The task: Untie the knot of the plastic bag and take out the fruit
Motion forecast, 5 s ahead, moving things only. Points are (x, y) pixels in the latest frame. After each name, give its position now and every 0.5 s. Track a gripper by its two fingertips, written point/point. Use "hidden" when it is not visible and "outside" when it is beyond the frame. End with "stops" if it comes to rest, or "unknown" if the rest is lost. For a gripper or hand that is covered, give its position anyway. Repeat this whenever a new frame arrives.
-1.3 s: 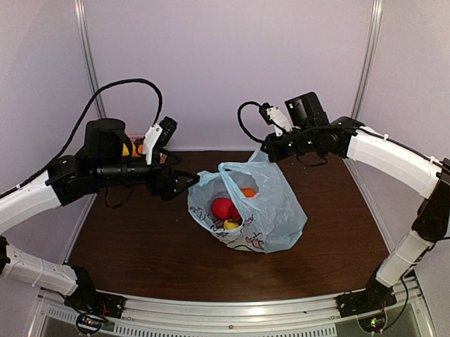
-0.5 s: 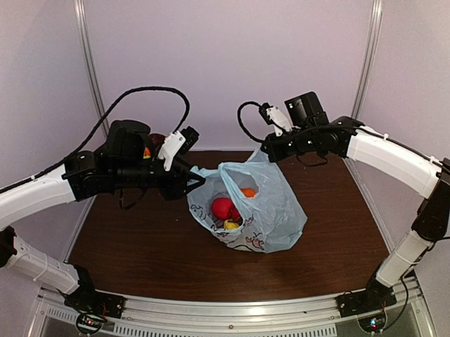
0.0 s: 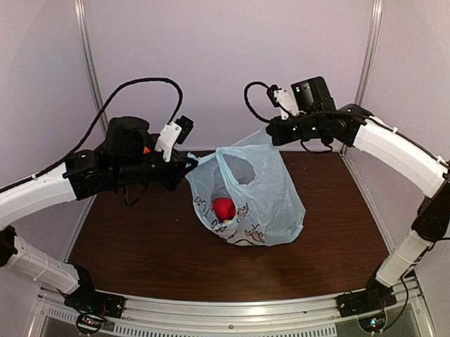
light blue plastic bag: (248, 193) (245, 190) (242, 187) (239, 184) (238, 186) (233, 188) (233, 193) (234, 196) (232, 195) (235, 193) (237, 196)
bunch of red lychees: hidden hidden hidden (227, 194) (228, 194) (233, 195) (236, 196) (237, 198) hidden (238, 194) (238, 197)
red apple-like fruit: (224, 208) (219, 201) (215, 194) (212, 188) (212, 188) (212, 188) (212, 187) (211, 188) (212, 189) (212, 190) (214, 195)
yellow fruit: (228, 223) (226, 217) (225, 210) (224, 204) (224, 205) (227, 206) (228, 207) (227, 207) (223, 206) (224, 205) (227, 210)
robot's left gripper: (196, 163)/(197, 164) (198, 153)/(198, 153) (191, 169)/(191, 169) (189, 166)/(189, 166) (189, 169)/(189, 169) (182, 165)/(182, 165) (183, 179)/(183, 179) (184, 175)/(185, 175) (180, 173)/(180, 173) (165, 171)/(165, 171) (175, 168)/(175, 168)
robot's right gripper: (269, 130)/(269, 130) (265, 115)/(265, 115) (256, 132)/(281, 124) (225, 148)/(247, 131) (213, 162)/(225, 147) (240, 186)/(240, 186) (273, 227)/(278, 223) (225, 191)/(242, 178) (221, 203)/(238, 192) (269, 210)/(295, 195) (243, 210)/(268, 191)

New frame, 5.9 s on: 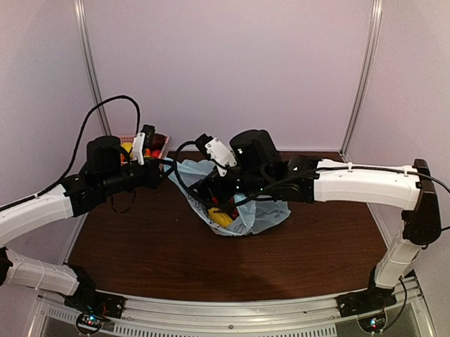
light blue plastic bag: (231, 199) (230, 199) (236, 204) (236, 203) (235, 202) (237, 200) (242, 183) (239, 190) (241, 199) (244, 202) (246, 199)
bunch of red lychees: (229, 207) (224, 201) (228, 203) (227, 205) (226, 207) (227, 206) (237, 206) (234, 205) (236, 207) stops
red apple-like fruit: (213, 198) (210, 195) (212, 196) (212, 196) (212, 196) (213, 196) (221, 188) (220, 190) (220, 193) (222, 194) (223, 195)
yellow fruit: (220, 217) (213, 214) (210, 213) (212, 214) (214, 216) (214, 216) (222, 211) (216, 211) (214, 212) hidden hidden
robot's left gripper: (175, 165)/(175, 165) (173, 166)/(173, 166) (168, 170)/(168, 170) (171, 168)/(171, 168) (173, 165)/(173, 165) (173, 165)/(173, 165) (191, 136)/(191, 136) (172, 158)/(186, 163) (193, 175)/(203, 181) (223, 196)/(231, 202) (231, 207)/(241, 217)
robot's right gripper: (190, 189)/(214, 169) (185, 154)/(211, 140) (236, 135)/(261, 128) (226, 156)/(254, 136) (216, 189)/(231, 159) (216, 179)/(221, 170) (240, 117)/(240, 117) (245, 153)/(245, 153) (243, 141)/(243, 141) (244, 138)/(244, 138) (248, 132)/(248, 132)

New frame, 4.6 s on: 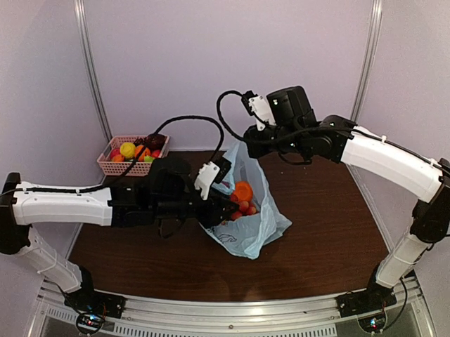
light blue plastic bag: (244, 202) (246, 198) (241, 193) (240, 194) stops
bunch of red lychees: (238, 209) (238, 207) (235, 206) (235, 206) (234, 205) (234, 204) (232, 202) (226, 190) (221, 178) (208, 150) (185, 132)
robot's left gripper: (229, 199)/(238, 207) (232, 208)/(241, 218) (222, 190)/(230, 195) (217, 198)/(227, 205) (210, 207)/(224, 218) (217, 207)/(228, 219) (224, 209)/(224, 209) (212, 187)/(212, 187) (203, 176)/(203, 177) (186, 141)/(187, 142) (168, 124)/(168, 124)
robot's right gripper: (245, 137)/(245, 137) (248, 132)/(248, 132) (246, 137)/(246, 137) (242, 144)/(242, 144) (240, 146)/(240, 146) (239, 148)/(239, 148) (239, 152)/(239, 152) (240, 160)/(240, 160) (242, 162)/(242, 162) (244, 161)/(244, 161) (247, 158)/(247, 158)

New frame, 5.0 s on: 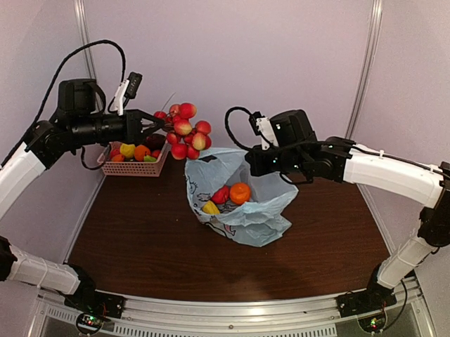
bunch of red lychees: (184, 131) (152, 118) (114, 124) (118, 129) (123, 134) (122, 139) (118, 141) stops
robot's left gripper: (163, 123)/(164, 123) (132, 114)/(132, 114) (105, 121)/(106, 121) (107, 117)/(107, 117) (118, 132)/(119, 131) (118, 140)/(121, 138) (112, 142)/(122, 135) (100, 144)/(117, 133) (110, 141)/(130, 135) (149, 177)/(167, 176) (170, 207)/(185, 209)

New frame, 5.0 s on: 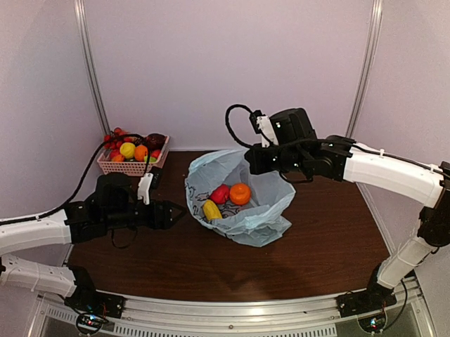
red apple-like fruit: (220, 194) (220, 194) (221, 194) (223, 194) (224, 194) (223, 193) (224, 190) (227, 186) (229, 185) stops
orange: (240, 193) (240, 193) (240, 194) (240, 195) (243, 197) (243, 196) (245, 195) (247, 194) (248, 194) stops
yellow fruit: (212, 210) (212, 210) (212, 212) (213, 214) (215, 214) (215, 210) (215, 206) (216, 203) (218, 202) (217, 200) (218, 196)
robot's left gripper: (172, 208)/(186, 211) (203, 217)/(211, 224) (226, 198)/(234, 204) (229, 198)/(236, 203) (230, 199)/(235, 204) (220, 191)/(227, 196) (217, 184)/(228, 191) (218, 184)/(231, 192) (222, 185)/(235, 193) (226, 187)/(233, 192) (221, 171)/(227, 175)
robot's right gripper: (247, 156)/(247, 156) (247, 156)/(247, 156) (249, 158)/(249, 158) (248, 151)/(248, 151) (244, 146)/(244, 146) (237, 153)/(237, 153) (230, 160)/(230, 160) (229, 164)/(229, 164) (229, 165)/(229, 165) (229, 169)/(229, 169) (237, 165)/(237, 165)

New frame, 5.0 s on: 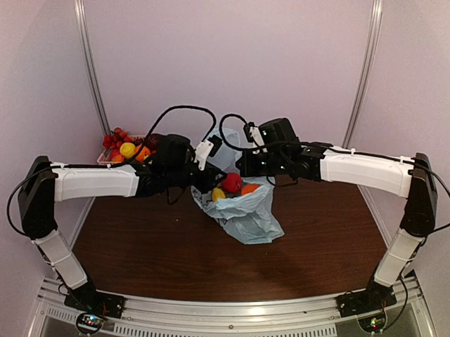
light blue plastic bag: (237, 193) (240, 198) (242, 200) (240, 200) (237, 201) (240, 205) (244, 208) stops
yellow fruit: (218, 196) (219, 197) (219, 198) (219, 198) hidden hidden (224, 201) (227, 202) hidden hidden hidden
robot's left gripper: (220, 173)/(226, 176) (214, 189)/(220, 192) (209, 194)/(217, 197) (203, 201)/(211, 204) (199, 199)/(207, 201) (201, 197)/(210, 200) (213, 190)/(224, 193) (212, 197)/(225, 198) (217, 201)/(232, 201) (223, 199)/(234, 198) (216, 198)/(227, 198)
robot's right gripper: (237, 165)/(237, 165) (239, 185)/(239, 185) (232, 198)/(242, 197) (223, 173)/(246, 165) (211, 197)/(226, 190) (227, 213)/(244, 205) (231, 221)/(249, 213) (231, 222)/(249, 214) (230, 221)/(248, 213) (228, 214)/(248, 206) (232, 187)/(255, 181)

